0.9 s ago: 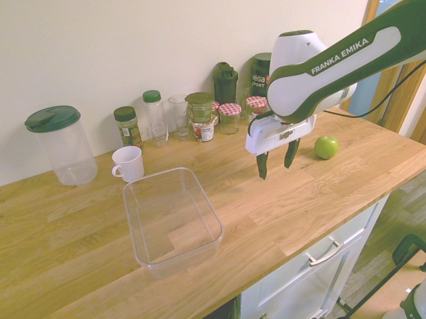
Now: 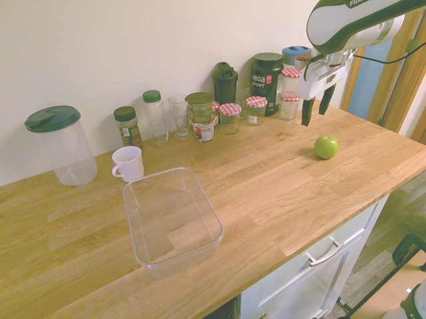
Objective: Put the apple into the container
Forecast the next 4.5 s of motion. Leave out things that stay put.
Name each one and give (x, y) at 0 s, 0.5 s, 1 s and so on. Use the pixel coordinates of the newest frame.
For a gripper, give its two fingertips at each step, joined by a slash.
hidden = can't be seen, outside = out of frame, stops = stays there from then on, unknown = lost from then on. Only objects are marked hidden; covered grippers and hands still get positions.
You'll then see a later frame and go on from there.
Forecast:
green apple: (326, 148) (326, 148) (326, 148) (303, 139) (279, 129) (253, 129) (214, 162) (176, 196) (174, 197) (170, 200)
robot gripper: (305, 126)/(322, 114) (325, 142)/(337, 130) (324, 154)/(335, 141) (297, 146)/(311, 134) (270, 139)/(288, 126) (241, 140)/(262, 127) (202, 173)/(224, 160) (164, 207)/(187, 193) (162, 209)/(185, 194) (154, 209)/(181, 193)

